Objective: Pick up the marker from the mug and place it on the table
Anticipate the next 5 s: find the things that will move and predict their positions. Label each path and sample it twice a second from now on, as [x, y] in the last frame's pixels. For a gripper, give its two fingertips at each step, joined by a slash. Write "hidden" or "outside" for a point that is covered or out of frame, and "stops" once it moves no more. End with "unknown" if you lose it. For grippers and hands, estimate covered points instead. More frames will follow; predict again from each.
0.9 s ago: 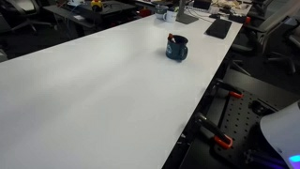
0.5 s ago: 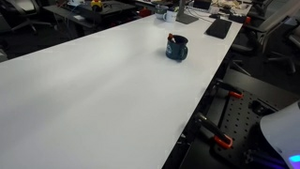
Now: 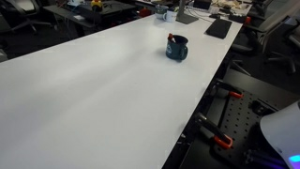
gripper: outside outside/[176, 1] outside/[177, 7] [186, 5]/[173, 16] [184, 13]/[173, 22] [184, 19]/[175, 27] [185, 25]/[176, 32] [176, 30]/[169, 34] [174, 22]/[168, 26] [175, 24]/[170, 28] [177, 31]/[172, 34]

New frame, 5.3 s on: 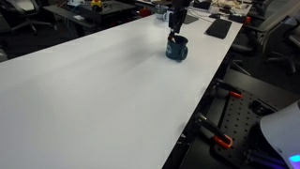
marker with red-brown cap: [176, 45] [176, 45] [176, 45] [176, 45] [175, 45] [173, 45] [172, 42] [173, 32] [178, 33] [176, 51] [171, 69]
gripper: [177, 33]/[173, 36] [179, 34]/[175, 38] [176, 36]/[174, 39] [175, 36]/[173, 40] [174, 38]/[172, 41] [171, 41]/[170, 42] [171, 41]/[170, 42] [169, 27]/[168, 28] [176, 28]/[175, 29] [173, 48]/[172, 50] [166, 66]/[165, 69]

